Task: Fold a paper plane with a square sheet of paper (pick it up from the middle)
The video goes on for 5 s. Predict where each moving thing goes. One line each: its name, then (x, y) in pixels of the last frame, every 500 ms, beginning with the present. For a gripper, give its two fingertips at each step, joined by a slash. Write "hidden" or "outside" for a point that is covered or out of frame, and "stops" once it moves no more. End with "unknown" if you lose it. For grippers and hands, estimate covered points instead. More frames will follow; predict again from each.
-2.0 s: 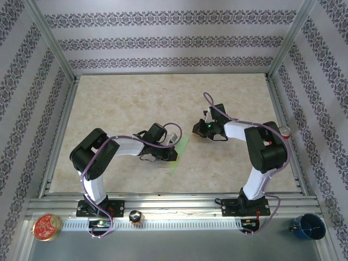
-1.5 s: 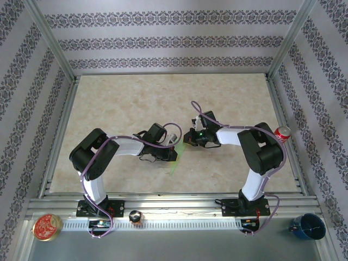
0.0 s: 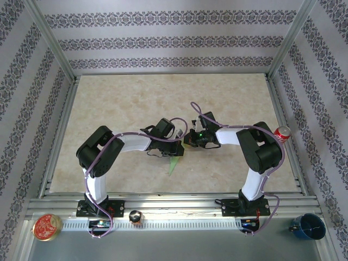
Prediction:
robot's left gripper: (183, 155)/(184, 155) (182, 157)/(182, 157) (177, 162)/(177, 162) (169, 172)/(169, 172) (168, 170)/(169, 170) (179, 156)/(179, 156) (178, 158)/(178, 158) (178, 158)/(178, 158) (179, 158)/(179, 158) (177, 152)/(179, 152) (163, 146)/(166, 146)
robot's right gripper: (184, 142)/(184, 142) (184, 142)/(184, 142) (183, 143)/(183, 143) (183, 143)/(183, 143) (183, 143)/(183, 143) (183, 143)/(183, 143) (184, 139)/(184, 139) (184, 142)/(184, 142) (190, 136)/(191, 136) (188, 143)/(190, 144) (185, 144)/(188, 146)

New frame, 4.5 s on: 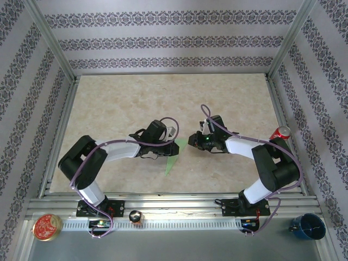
green folded paper: (176, 152) (175, 152) (175, 152) (175, 152) (175, 152) (175, 152) (175, 152) (176, 152) (176, 152) (172, 147) (170, 145)
robot's left gripper: (178, 152)/(179, 152) (163, 146)/(166, 146) (160, 150)/(163, 149) (162, 155)/(165, 154) (165, 157)/(168, 156) (167, 157)/(169, 156) (169, 157)/(172, 156) (169, 157)/(172, 156) (171, 157)/(172, 157) (169, 149)/(170, 149) (167, 150)/(167, 150)
robot's right gripper: (188, 142)/(190, 144) (185, 144)/(188, 146) (185, 146)/(188, 148) (185, 147)/(188, 148) (184, 147)/(187, 149) (184, 147)/(187, 149) (183, 148)/(186, 150) (183, 148)/(186, 150) (183, 148)/(186, 150) (180, 143)/(185, 146) (168, 143)/(173, 146)

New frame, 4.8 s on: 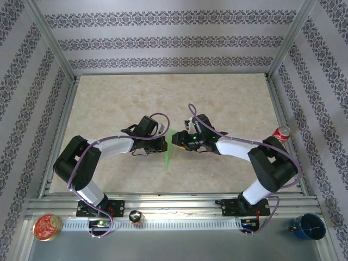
green folded paper: (170, 145) (171, 146) (172, 147) (172, 147) (171, 147) (171, 147) (170, 147) (170, 147) (171, 147) (167, 147) (162, 145)
robot's right gripper: (171, 142)/(176, 144) (171, 146)/(175, 148) (176, 148)/(176, 149) (175, 148)/(176, 149) (175, 148)/(175, 148) (174, 147)/(175, 147) (174, 146)/(174, 146) (174, 147)/(174, 147) (174, 147)/(174, 147) (176, 146)/(179, 148) (187, 142)/(191, 145)

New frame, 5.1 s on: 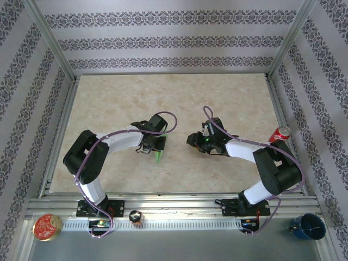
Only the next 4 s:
green folded paper: (160, 145) (158, 144) (159, 144) (159, 144) (160, 144) (162, 141) (163, 139) (163, 137) (162, 136)
robot's left gripper: (159, 148)/(160, 148) (157, 147)/(157, 147) (157, 147)/(157, 147) (157, 147)/(158, 147) (157, 146)/(160, 147) (157, 145)/(162, 145) (157, 143)/(165, 143) (149, 126)/(165, 126) (89, 143)/(109, 138)
robot's right gripper: (187, 142)/(192, 145) (187, 143)/(192, 146) (187, 143)/(192, 147) (187, 144)/(192, 147) (187, 144)/(192, 147) (187, 144)/(192, 147) (187, 143)/(192, 147) (208, 117)/(225, 121) (223, 118)/(240, 118)

